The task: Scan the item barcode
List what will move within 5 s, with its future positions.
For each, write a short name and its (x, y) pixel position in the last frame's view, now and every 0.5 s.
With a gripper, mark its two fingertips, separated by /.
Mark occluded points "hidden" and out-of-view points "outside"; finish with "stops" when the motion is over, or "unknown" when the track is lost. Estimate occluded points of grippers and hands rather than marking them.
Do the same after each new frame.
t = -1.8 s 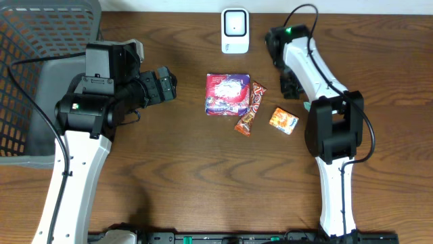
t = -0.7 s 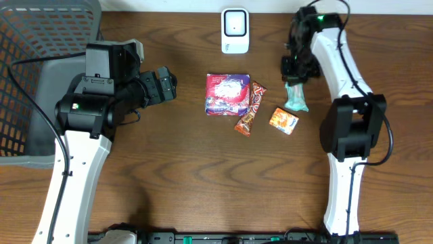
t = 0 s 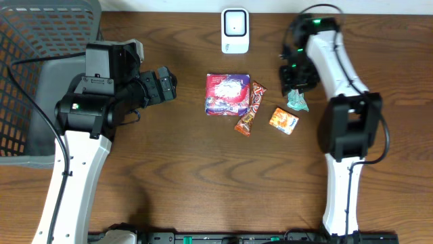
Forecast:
teal snack packet: (296, 96) (293, 96) (292, 97) (286, 80) (290, 84) (298, 96) (298, 96) (298, 96) (304, 96) stops
robot's right gripper: (283, 95)/(297, 92) (283, 96)/(298, 88) (299, 100)/(301, 99) (279, 79)/(279, 79) (284, 91)/(285, 92) (311, 77)/(327, 86) (298, 90)/(321, 94) (299, 98)/(299, 98) (303, 87)/(316, 89) (302, 86)/(327, 96) (303, 95)/(303, 95)

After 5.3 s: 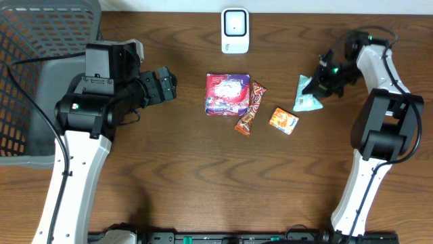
teal snack packet: (308, 95) (324, 89) (315, 91) (306, 92) (305, 92) (301, 90) (297, 89) (285, 74) (309, 89) stops
robot's right gripper: (306, 92)/(307, 92) (320, 81)/(320, 81) (280, 85)/(294, 83) (283, 77)/(306, 70) (287, 94)/(311, 85) (306, 94)/(324, 86) (302, 91)/(303, 91) (276, 75)/(276, 75) (306, 92)/(313, 98) (320, 84)/(339, 90) (316, 82)/(333, 94)

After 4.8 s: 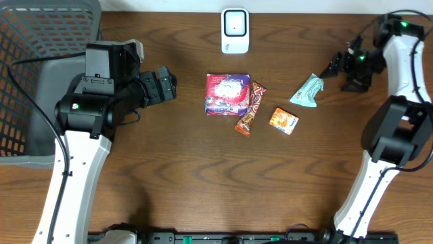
teal snack packet: (308, 91) (308, 91) (320, 91) (329, 89) (305, 91) (295, 91) (295, 91) (295, 63) (284, 26) (242, 6) (264, 13)
robot's right gripper: (321, 77)/(340, 89) (305, 81)/(315, 92) (319, 90)/(319, 90) (326, 76)/(326, 76) (291, 87)/(305, 85) (293, 53)/(315, 54) (296, 79)/(321, 82) (298, 99)/(299, 99) (285, 26)/(286, 26) (238, 22)/(240, 22) (276, 31)/(278, 31)

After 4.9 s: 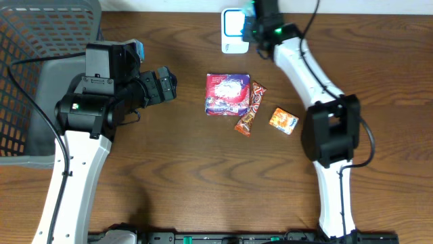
teal snack packet: (250, 9) (319, 28) (369, 54) (386, 54) hidden (386, 54) stops
small orange packet: (284, 121) (284, 121) (284, 121) (284, 121) (284, 121) (284, 121) (284, 121) (283, 119) (280, 74) (276, 11) hidden
robot's right gripper: (257, 28)/(258, 28) (362, 42)/(363, 42) (368, 31)/(394, 41) (357, 24)/(390, 37) (295, 85)/(327, 83) (286, 109)/(316, 103) (278, 111)/(305, 105) (282, 123)/(283, 122) (284, 63)/(285, 63) (254, 7)/(254, 7) (243, 21)/(243, 21)

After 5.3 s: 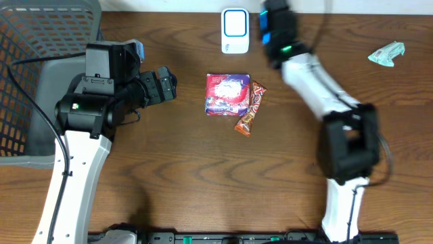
small orange packet: hidden hidden (356, 62) hidden hidden hidden (371, 62) hidden (372, 62) stops
robot's right gripper: (285, 12)/(285, 12) (384, 36)/(392, 39) (358, 39)/(390, 50) (306, 36)/(324, 38) (331, 56)/(331, 56) (354, 62)/(354, 62) (349, 41)/(360, 44) (273, 72)/(298, 78) (263, 82)/(290, 84) stops

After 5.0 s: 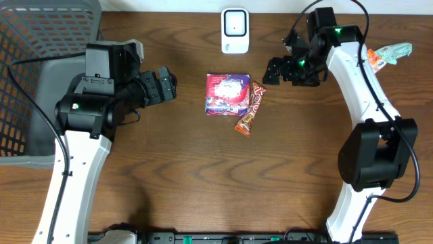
red-brown candy bar: (251, 108) (251, 108) (254, 99) (258, 87) (262, 75) (237, 20) (290, 28) (360, 39) (363, 43) stops
robot's right gripper: (264, 82)/(291, 84) (260, 74)/(287, 82) (254, 82)/(278, 86) (254, 104)/(258, 105) (260, 63)/(260, 63) (236, 13)/(236, 13) (305, 8)/(305, 8) (370, 31)/(390, 43) (337, 29)/(361, 46) (255, 82)/(278, 89) (236, 90)/(249, 97)

